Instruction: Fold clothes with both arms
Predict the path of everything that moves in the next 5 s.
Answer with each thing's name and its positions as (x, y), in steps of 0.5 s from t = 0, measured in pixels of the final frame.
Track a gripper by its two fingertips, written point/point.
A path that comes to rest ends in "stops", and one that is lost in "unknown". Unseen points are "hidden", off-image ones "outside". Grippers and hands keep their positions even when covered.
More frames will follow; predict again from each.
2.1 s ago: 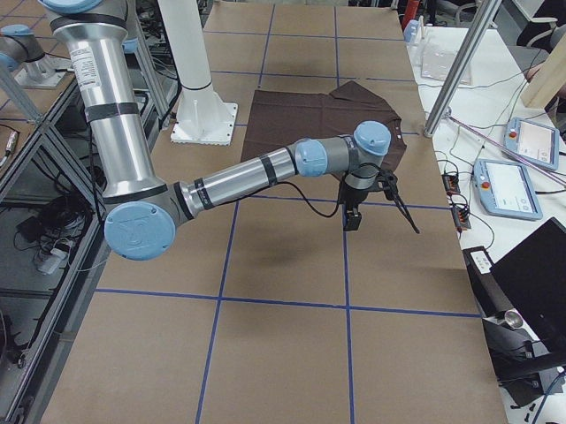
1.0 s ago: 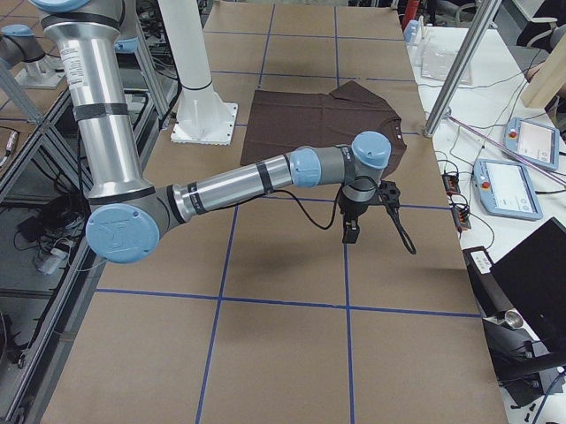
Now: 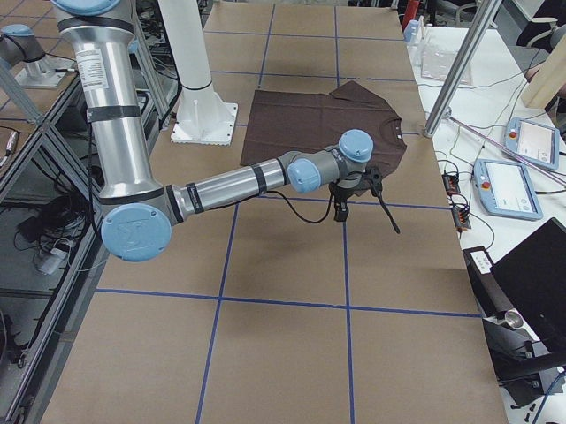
robot's right gripper: (334, 193)/(337, 217) (340, 158)/(339, 179) (332, 144)/(328, 162) (342, 151)/(337, 167) (360, 177)/(355, 190) (364, 185)/(360, 197) (364, 187)/(360, 199) (362, 192)/(361, 196) (363, 188)/(363, 189) (367, 165)/(367, 166) (369, 145)/(369, 145)

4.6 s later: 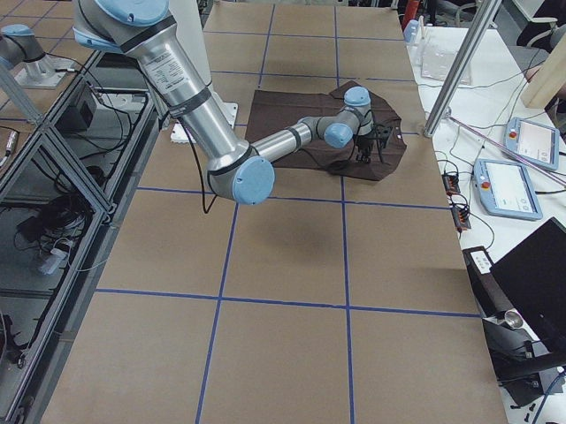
robot's left gripper: (345, 0)/(339, 4) (345, 0)/(340, 4) (345, 11)/(340, 15) (349, 40)/(348, 45) (351, 71)/(354, 79) (354, 77)/(356, 84) (353, 78)/(355, 84) (351, 80)/(353, 86) (351, 82)/(351, 85) (349, 83)/(349, 84) (346, 93)/(346, 93)
robot's right gripper: (367, 163)/(367, 163) (369, 144)/(369, 144) (371, 124)/(368, 130) (362, 100)/(354, 118) (351, 98)/(344, 118) (350, 97)/(343, 118) (349, 99)/(341, 119) (347, 102)/(339, 122) (347, 102)/(339, 122) (346, 103)/(338, 123) (343, 106)/(335, 126)

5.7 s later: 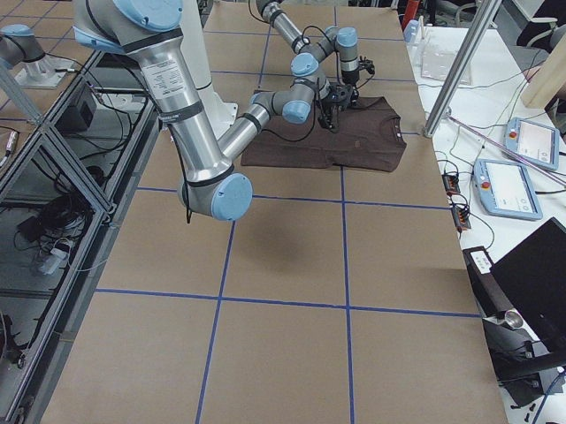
robot's left gripper: (352, 107)/(352, 107) (354, 109)/(356, 111) (328, 94)/(331, 97) (317, 83)/(319, 84) stops
robot's right gripper: (341, 107)/(333, 127) (340, 107)/(332, 127) (315, 102)/(306, 120) (273, 110)/(261, 125) (263, 132)/(250, 146) (262, 140)/(249, 152) (262, 136)/(249, 148) (262, 136)/(249, 148) (261, 140)/(248, 152) (259, 144)/(246, 155) (256, 151)/(243, 162)

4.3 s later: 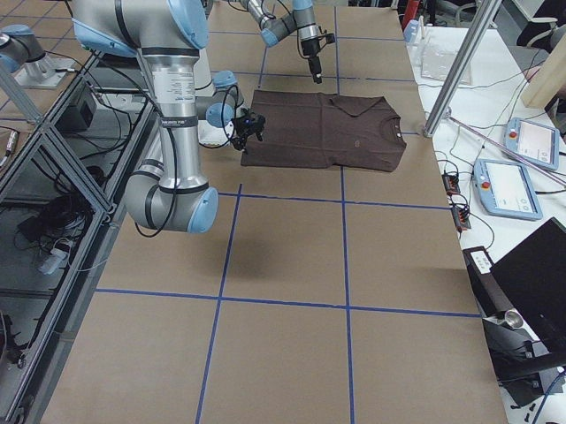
robot's left gripper: (316, 84)/(318, 85) (316, 84)/(318, 86) (316, 85)/(318, 86) (316, 85)/(318, 87) (316, 86)/(318, 87) (316, 86)/(319, 88) (312, 86)/(316, 88) (277, 94)/(282, 99) (258, 93)/(263, 101) (254, 89)/(259, 96) (253, 90)/(256, 95)
robot's right gripper: (260, 142)/(247, 154) (257, 148)/(245, 159) (253, 153)/(241, 163) (251, 155)/(239, 165) (249, 159)/(240, 167) (245, 165)/(244, 166) (246, 160)/(245, 160) (248, 155)/(247, 155) stops

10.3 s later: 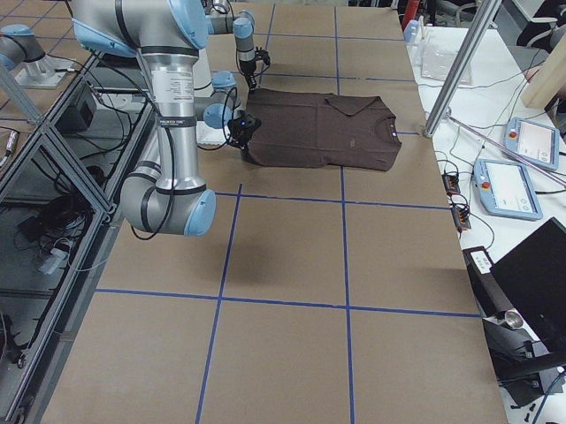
dark brown T-shirt: (318, 130) (311, 127) (320, 127) (331, 127) (340, 129) (344, 131) stops
robot's left gripper: (251, 94)/(251, 94) (245, 86)/(245, 87) (262, 78)/(262, 78) (309, 80)/(309, 80) (343, 87)/(343, 87) (359, 92)/(359, 92) (363, 90)/(367, 95) (359, 83)/(362, 88) (355, 80)/(357, 85) stops
robot's right gripper: (246, 151)/(246, 151) (232, 137)/(232, 138) (251, 124)/(250, 125) (304, 125)/(303, 126) (357, 143)/(357, 144) (375, 156)/(374, 156) (378, 155)/(375, 159) (344, 146)/(334, 158) (319, 157)/(309, 169) (313, 159)/(304, 170) (312, 162)/(304, 172)

